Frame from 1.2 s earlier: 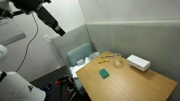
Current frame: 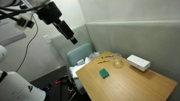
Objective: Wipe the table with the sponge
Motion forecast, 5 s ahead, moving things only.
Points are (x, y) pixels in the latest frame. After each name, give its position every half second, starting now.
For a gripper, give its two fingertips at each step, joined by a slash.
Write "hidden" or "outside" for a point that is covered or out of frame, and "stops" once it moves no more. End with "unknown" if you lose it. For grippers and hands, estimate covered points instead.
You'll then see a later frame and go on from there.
green sponge: (104, 73) (104, 73) (104, 73) (104, 73) (104, 73) (104, 73) (104, 73) (104, 73) (105, 74) (108, 76) (110, 78)
black robot gripper: (75, 43)/(70, 38) (88, 55)/(84, 49) (100, 65)/(96, 59) (102, 67)/(99, 60) (104, 68)/(102, 62) (105, 72)/(102, 66) (105, 74)/(103, 68) (106, 75)/(104, 71) (107, 75)/(106, 73) (109, 77)/(108, 75) (112, 80)/(111, 77)

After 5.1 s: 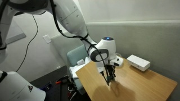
green sponge: (111, 79) (116, 87) (121, 95) (117, 90) (108, 79) (105, 77) (108, 82) (116, 82) (123, 82) (127, 79) (130, 79)
black robot gripper: (112, 80)/(111, 78) (118, 89)/(117, 86) (124, 97)/(122, 94) (120, 92)/(118, 89) (110, 80)/(109, 78) (107, 78)/(106, 76) (111, 84)/(109, 81) (119, 84)/(117, 81) (126, 85)/(124, 82) (131, 82)/(129, 79) (133, 81)/(130, 76)

